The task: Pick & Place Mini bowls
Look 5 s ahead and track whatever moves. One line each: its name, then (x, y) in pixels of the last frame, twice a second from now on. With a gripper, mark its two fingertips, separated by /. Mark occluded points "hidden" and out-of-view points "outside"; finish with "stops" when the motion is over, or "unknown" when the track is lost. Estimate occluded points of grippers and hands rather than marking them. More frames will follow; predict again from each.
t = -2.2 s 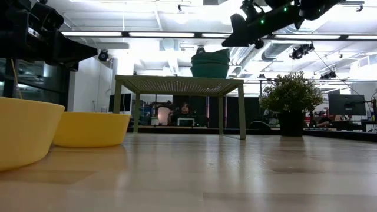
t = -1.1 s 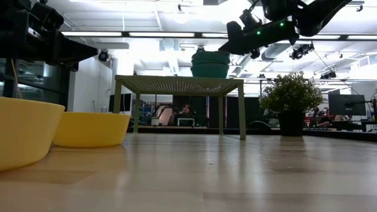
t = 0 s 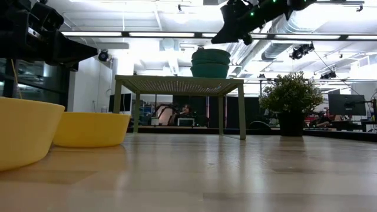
robot's right gripper: (211, 41)/(211, 41) (221, 41)/(221, 41) (246, 44)/(246, 44) (260, 53)/(260, 53) (272, 57)/(272, 57) (285, 49)/(285, 49) (303, 44)/(303, 44) (311, 46)/(311, 46) (305, 50)/(305, 50) (304, 50)/(304, 50) (297, 53)/(297, 53)

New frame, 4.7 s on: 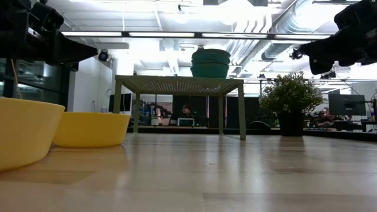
robot's left gripper: (95, 52)/(95, 52) (95, 52)/(95, 52) (95, 53)/(95, 52) (95, 53)/(95, 52) (96, 53)/(96, 53) (96, 53)/(96, 52) (85, 63)/(80, 60) (63, 70)/(50, 63) (28, 91)/(13, 84) (17, 108)/(4, 103) (14, 116)/(4, 113)

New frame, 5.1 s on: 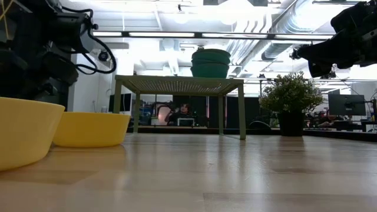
yellow mini bowl: hidden hidden (22, 82) (69, 46) (116, 45) (144, 56) (151, 66) (155, 70) stops
robot's left gripper: (15, 116)/(7, 114) (12, 114)/(12, 114) (26, 79)/(26, 79) (74, 45)/(74, 45) (118, 43)/(118, 43) (139, 58)/(139, 58) (143, 67)/(143, 67) (147, 71)/(147, 71) (147, 72)/(148, 71) (146, 69)/(148, 67) (135, 48)/(135, 44)

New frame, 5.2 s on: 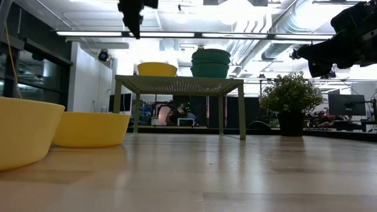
yellow mini bowl: hidden hidden hidden hidden hidden hidden hidden hidden (76, 17) (139, 34) (150, 50)
robot's left gripper: (136, 38)/(136, 34) (88, 32)/(83, 25) (8, 30)/outside outside outside outside outside outside (92, 17)/(92, 17) (138, 35)/(138, 35) (149, 50)/(149, 50)

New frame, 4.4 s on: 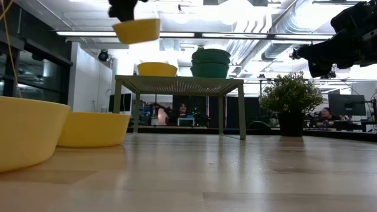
yellow mini bowl: (137, 31) (148, 47) (158, 62) (155, 63) (154, 66) stops
robot's left gripper: (131, 32)/(131, 32) (149, 46)/(149, 46) (152, 61)/(152, 61) (146, 63)/(146, 63) (145, 65)/(146, 64) (148, 53)/(150, 51) (142, 37)/(145, 35) (112, 37)/(116, 34) (83, 45)/(86, 41) (75, 66)/(77, 62) (71, 85)/(75, 81)

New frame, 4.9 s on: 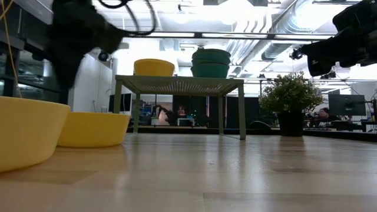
yellow mini bowl: (88, 130) (89, 130) (89, 130) (87, 130) (72, 130) (72, 117) (107, 44) (130, 29) (148, 34) (156, 50) (154, 60)
robot's left gripper: (68, 82)/(70, 79) (56, 97)/(60, 96) (48, 108)/(52, 108) (51, 116)/(56, 116) (54, 116)/(54, 116) (61, 97)/(61, 97) (90, 40)/(90, 40) (114, 27)/(114, 27) (131, 33)/(131, 33) (140, 49)/(140, 49) (136, 58)/(136, 58)

